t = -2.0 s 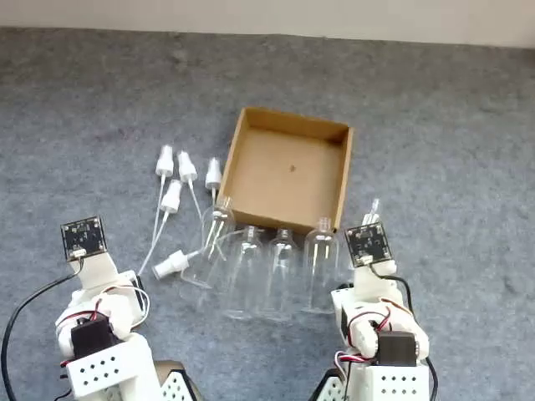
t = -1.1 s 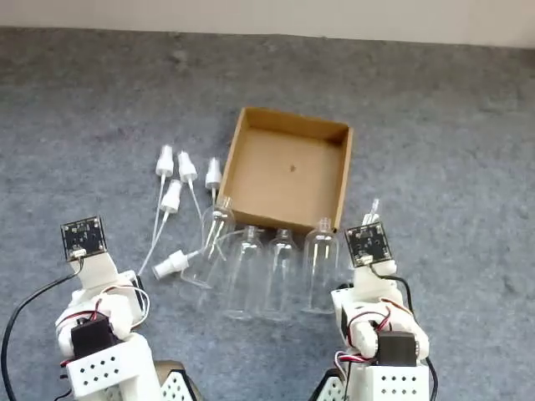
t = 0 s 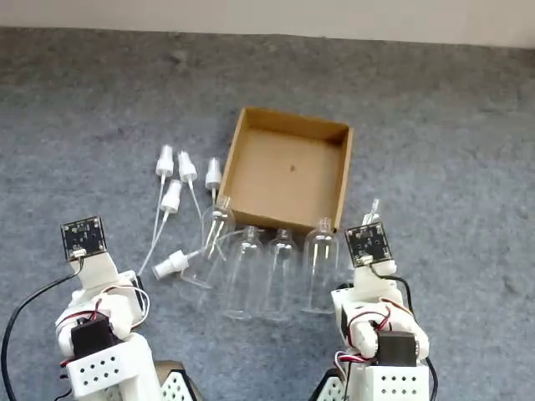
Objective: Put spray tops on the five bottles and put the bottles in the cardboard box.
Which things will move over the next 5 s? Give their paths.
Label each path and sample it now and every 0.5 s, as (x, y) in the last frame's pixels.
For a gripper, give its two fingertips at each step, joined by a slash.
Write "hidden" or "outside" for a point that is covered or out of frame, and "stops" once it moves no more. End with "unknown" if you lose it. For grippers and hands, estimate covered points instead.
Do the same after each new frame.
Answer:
clear plastic bottle: (366, 238) (366, 238) (366, 238) (366, 238) (366, 238) (366, 238) (370, 228) (374, 225) (376, 225) (379, 225) (383, 226)
right gripper: (353, 261)/(361, 259) (353, 261)/(361, 259) (353, 261)/(361, 259) (353, 261)/(361, 259) (353, 261)/(361, 259) (353, 260)/(362, 258) (372, 248)/(399, 246) (388, 225)/(419, 227) (356, 199)/(387, 195) (358, 203)/(389, 200) (368, 215)/(401, 214)

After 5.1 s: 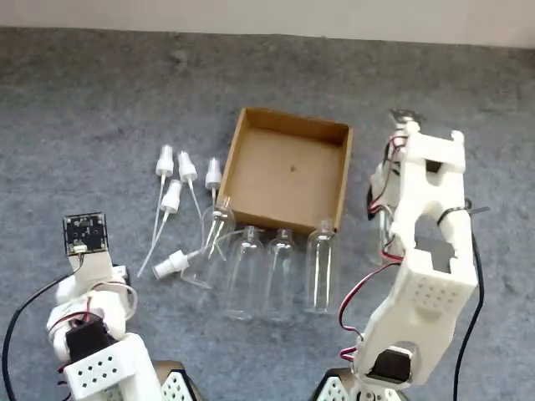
clear plastic bottle: (384, 226) (389, 229) (394, 231) (396, 232) (396, 232) (396, 232) (400, 233) (407, 234) (405, 234) (415, 214) (322, 177)
white spray top: (162, 180) (162, 180) (162, 180) (162, 180) (162, 180) (161, 181) (149, 189) (131, 202) hidden hidden (101, 167)
left gripper: (95, 257)/(104, 256) (103, 230)/(113, 231) (110, 203)/(122, 206) (131, 203)/(147, 210) (145, 186)/(168, 189) (150, 168)/(175, 166) (145, 170)/(168, 170) (133, 175)/(152, 180) (128, 207)/(146, 212) (127, 213)/(145, 217) (93, 145)/(120, 144)
right gripper: (370, 217)/(403, 217) (372, 228)/(407, 227) (375, 239)/(411, 237) (375, 244)/(413, 242) (375, 245)/(413, 242) (375, 245)/(412, 242) (381, 244)/(416, 241) (390, 240)/(423, 239) (385, 246)/(418, 243) (393, 218)/(427, 217) (298, 173)/(336, 162)

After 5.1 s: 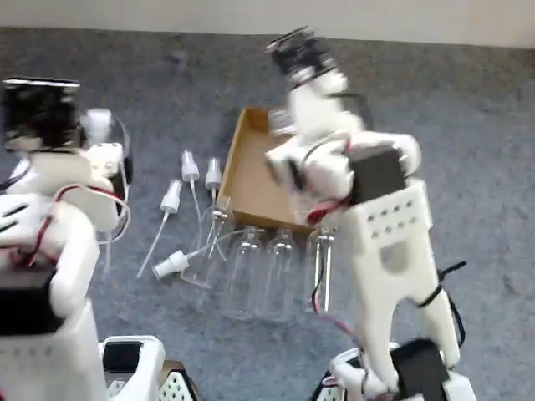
clear plastic bottle: (298, 169) (222, 215) (207, 233) (208, 234) (213, 232) (218, 228) (219, 225) (221, 222) (233, 191) (239, 150) (224, 154)
white spray top: (101, 167) (89, 142) (115, 109) (137, 116) (168, 152) (192, 184) (198, 184) (203, 184) (222, 152) (233, 107) (216, 112)
left gripper: (84, 128)/(114, 125) (42, 107)/(79, 87) (70, 77)/(105, 58) (98, 85)/(131, 67) (135, 120)/(168, 110) (166, 156)/(200, 153) (174, 163)/(212, 163) (182, 171)/(224, 173) (178, 177)/(224, 181) (172, 182)/(222, 194) (184, 184)/(237, 205)
right gripper: (274, 164)/(313, 150) (201, 227)/(234, 199) (182, 236)/(219, 211) (185, 238)/(221, 212) (191, 237)/(226, 210) (197, 233)/(231, 206) (201, 229)/(235, 203) (204, 224)/(239, 200) (216, 188)/(252, 169) (218, 143)/(257, 129) (200, 148)/(241, 135)

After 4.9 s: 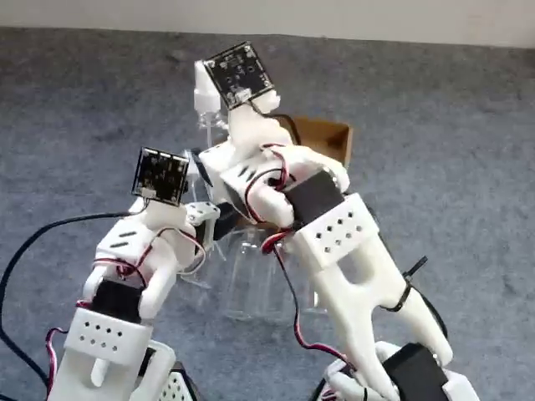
clear plastic bottle: (218, 156) (249, 144) (269, 118) (268, 119) hidden hidden hidden hidden (267, 124) stops
white spray top: (209, 111) (243, 116) (268, 91) (267, 94) hidden hidden hidden hidden (269, 98) stops
clear plastic bottle: (323, 267) (323, 267) (323, 267) (323, 267) (323, 267) (323, 267) (323, 267) (323, 267) (323, 267) (327, 268) (334, 268)
left gripper: (186, 185)/(238, 211) (178, 177)/(233, 181) (153, 172)/(201, 172) (143, 171)/(187, 168) stops
right gripper: (194, 150)/(235, 137) (222, 139)/(265, 126) (249, 111)/(286, 105) (249, 117)/(285, 110) (248, 112)/(284, 109) (241, 112)/(282, 104) (245, 109)/(287, 98) (258, 101)/(301, 91) (283, 140)/(323, 131) (310, 231)/(341, 224) (330, 272)/(355, 266)

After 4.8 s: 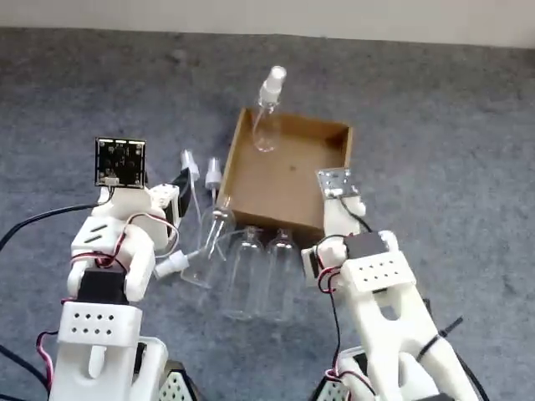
clear plastic bottle: (334, 268) hidden (425, 263) (430, 254) (435, 245) hidden hidden hidden hidden hidden hidden
left gripper: (143, 171)/(187, 168) (143, 171)/(187, 168) (143, 171)/(187, 168) (145, 190)/(188, 193) (148, 207)/(190, 215) (149, 216)/(191, 223) (144, 215)/(186, 222) (129, 203)/(168, 206) (135, 202)/(169, 211) (146, 199)/(175, 208) (158, 193)/(181, 200)
right gripper: (313, 272)/(339, 266) (356, 272)/(379, 267) (411, 259)/(433, 263) (416, 244)/(440, 248) (415, 227)/(441, 231) (425, 223)/(453, 230) (419, 230)/(449, 234) (419, 232)/(457, 236) (420, 229)/(461, 232) stops

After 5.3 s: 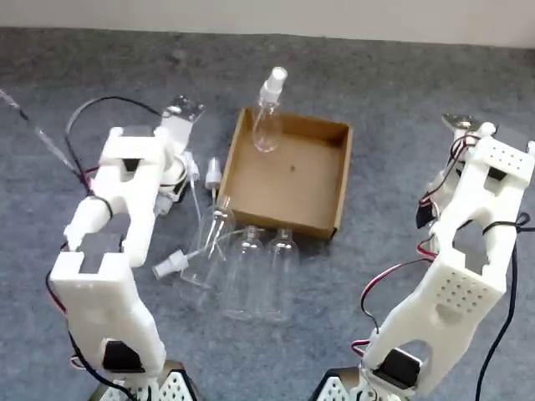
clear plastic bottle: hidden hidden hidden hidden hidden hidden hidden hidden (263, 220) (240, 232) (216, 244)
white spray top: (157, 216) (140, 226) hidden hidden hidden hidden hidden hidden (105, 201) (118, 178) (131, 155)
white spray top: (189, 256) (189, 256) (189, 256) (189, 256) (189, 256) (189, 256) (189, 256) (189, 256) (188, 255) (186, 250) (184, 246)
clear plastic bottle: (211, 245) (211, 245) (211, 245) (211, 245) (211, 245) (211, 245) (211, 245) (211, 245) (209, 244) (204, 243) (200, 242)
clear plastic bottle: (243, 274) (243, 274) (243, 274) (243, 274) (243, 274) (243, 274) (243, 274) (243, 274) (240, 273) (233, 272) (226, 271)
left gripper: (157, 194)/(177, 200) (140, 205)/(159, 210) (135, 221)/(154, 227) (135, 225)/(154, 231) (135, 225)/(154, 231) (135, 225)/(154, 231) (113, 203)/(139, 205) (91, 182)/(123, 180) (78, 160)/(115, 151) (82, 147)/(116, 130) (87, 133)/(118, 110)
right gripper: (419, 227)/(461, 229) (424, 227)/(464, 230) (425, 235)/(465, 236) (420, 238)/(461, 237) (414, 235)/(453, 233) (409, 232)/(446, 229) (351, 224)/(388, 215) (293, 215)/(329, 201) (243, 223)/(278, 204) (220, 232)/(255, 212) (198, 241)/(232, 220)

